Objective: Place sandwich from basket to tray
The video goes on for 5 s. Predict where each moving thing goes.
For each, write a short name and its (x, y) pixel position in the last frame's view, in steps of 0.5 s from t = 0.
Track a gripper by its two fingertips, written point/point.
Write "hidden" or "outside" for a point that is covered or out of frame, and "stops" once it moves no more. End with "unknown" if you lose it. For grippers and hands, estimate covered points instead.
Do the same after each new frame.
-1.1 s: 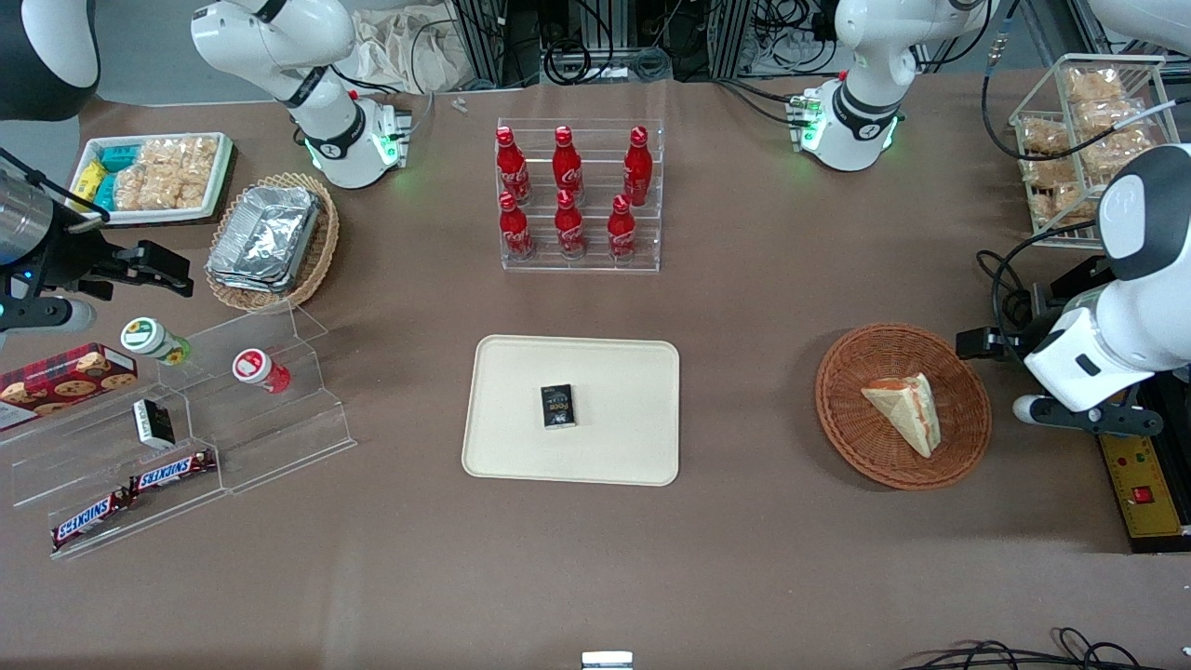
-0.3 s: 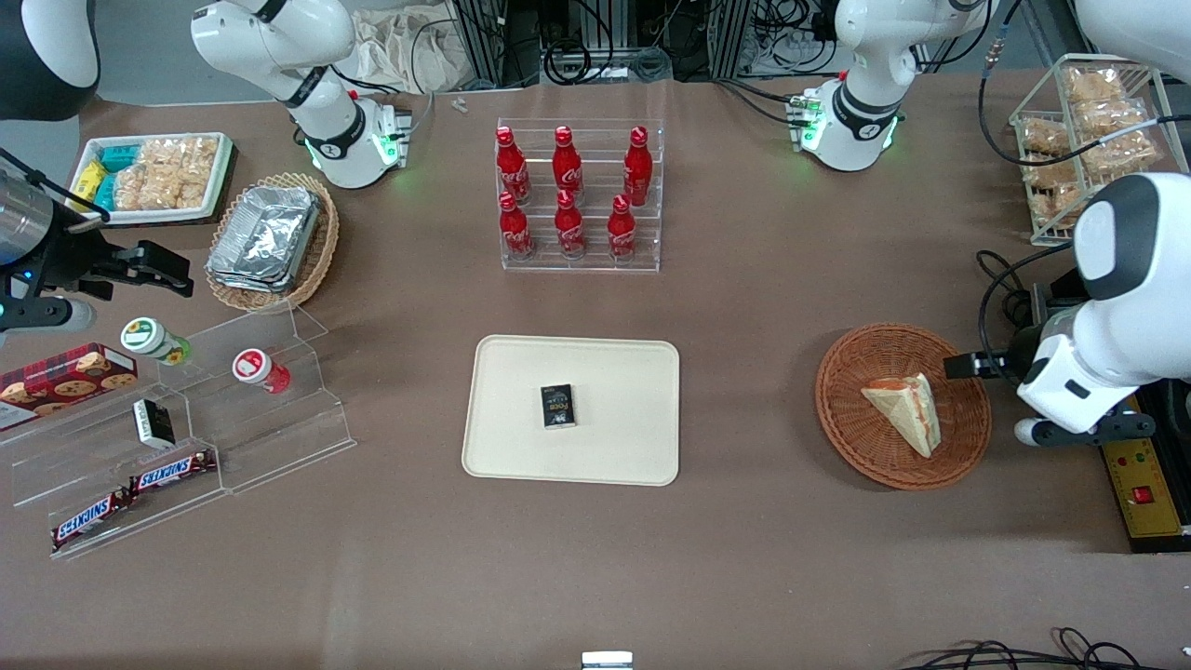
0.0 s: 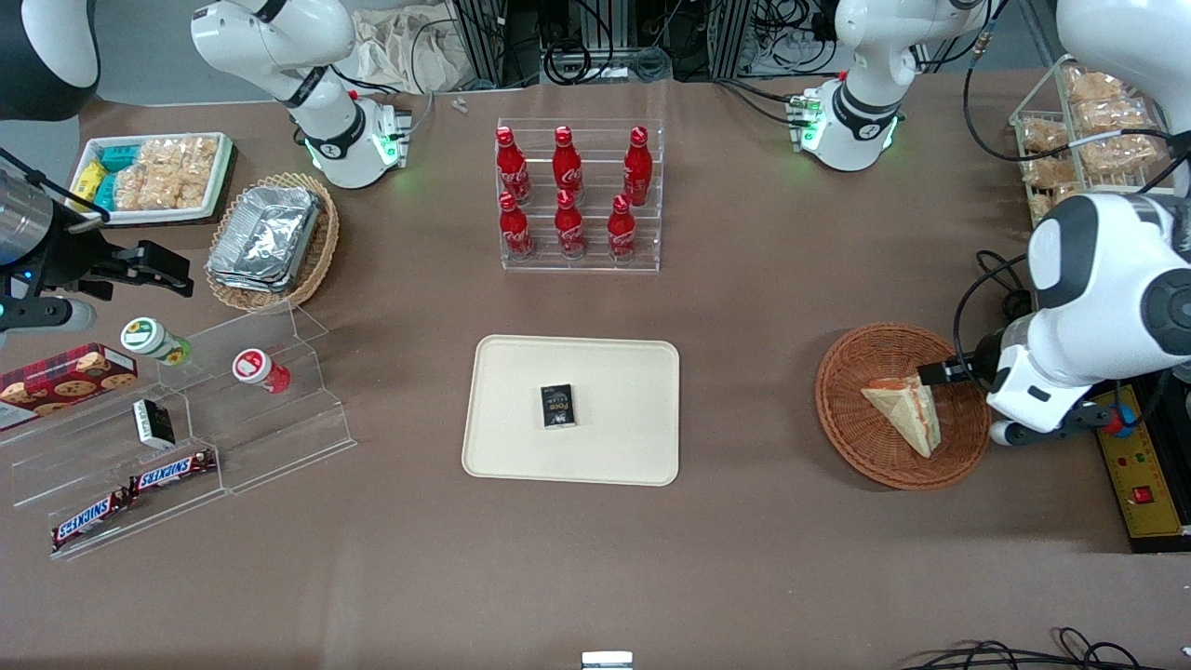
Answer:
triangular sandwich: (906, 409) (906, 409) (906, 409) (906, 409) (909, 410) (937, 415) (906, 396) hidden hidden (649, 421) hidden
gripper: (929, 384)/(987, 370) (912, 399)/(957, 371) (924, 416)/(958, 381) (909, 414)/(940, 379) (908, 410)/(924, 388) (945, 411)/(955, 398) (884, 380)/(895, 373) (698, 351)/(709, 349) (653, 400)/(663, 399) (639, 411)/(667, 406) (682, 411)/(738, 395)

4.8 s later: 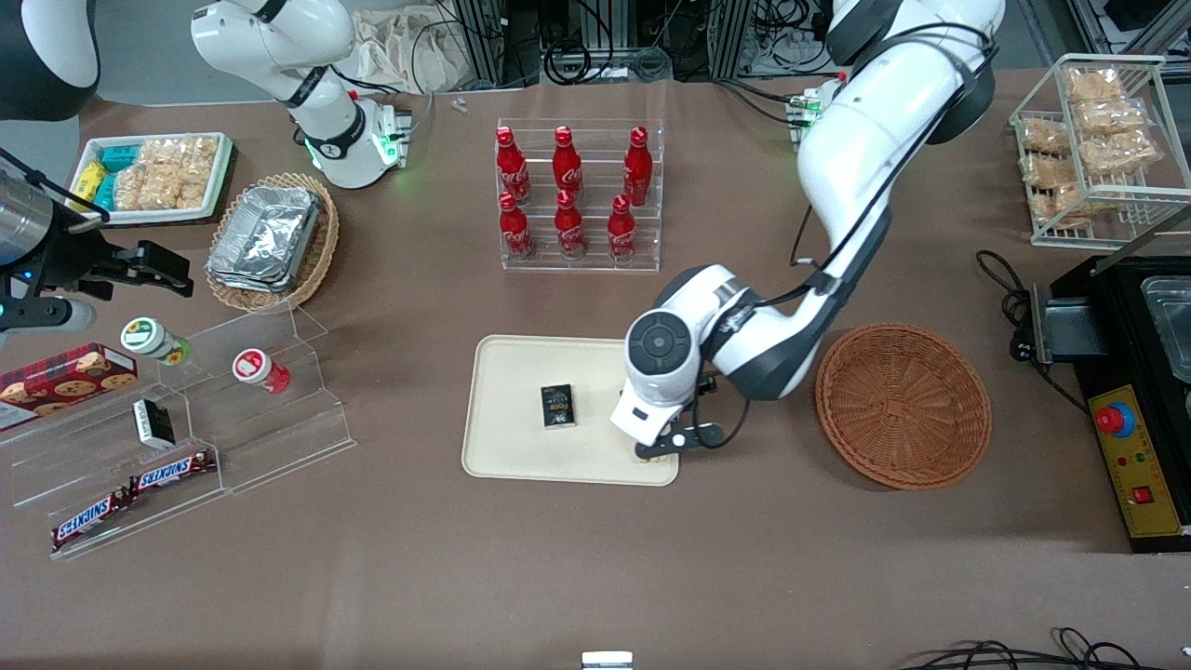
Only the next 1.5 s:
gripper: (648, 414)/(696, 402) (745, 395)/(805, 378) (833, 352)/(899, 347) (928, 321)/(996, 324)

